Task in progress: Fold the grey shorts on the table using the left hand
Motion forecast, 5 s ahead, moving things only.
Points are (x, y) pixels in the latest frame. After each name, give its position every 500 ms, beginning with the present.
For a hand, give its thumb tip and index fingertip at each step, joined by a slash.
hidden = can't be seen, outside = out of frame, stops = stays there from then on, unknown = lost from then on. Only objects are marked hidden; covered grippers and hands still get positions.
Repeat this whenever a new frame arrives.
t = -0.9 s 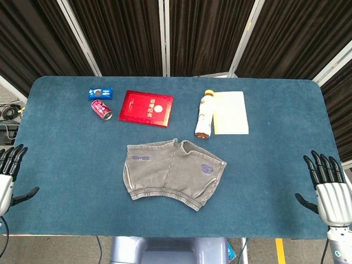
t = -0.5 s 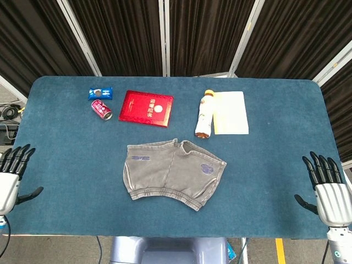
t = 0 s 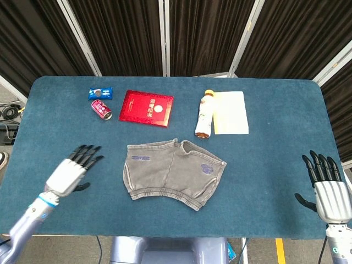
grey shorts: (174, 172) (174, 172) (174, 172) (174, 172) (163, 172) (134, 172) (125, 172) (134, 172) (139, 173) stops
left robot hand: (90, 184)/(103, 157) (112, 185)/(127, 168) (126, 181)/(139, 171) (131, 177)/(139, 171) (120, 175)/(126, 170) (90, 172)/(96, 167) (92, 172)/(98, 167) (121, 181)/(127, 177) (143, 192)/(148, 191) (150, 198)/(160, 194) (153, 201)/(173, 198)
right robot hand: (295, 194)/(303, 156) (297, 194)/(305, 155) (299, 193)/(309, 154) (300, 193)/(310, 153) (300, 193)/(311, 154) (299, 193)/(310, 154) (300, 193)/(312, 154) (302, 193)/(315, 154) (304, 192)/(317, 153) stops

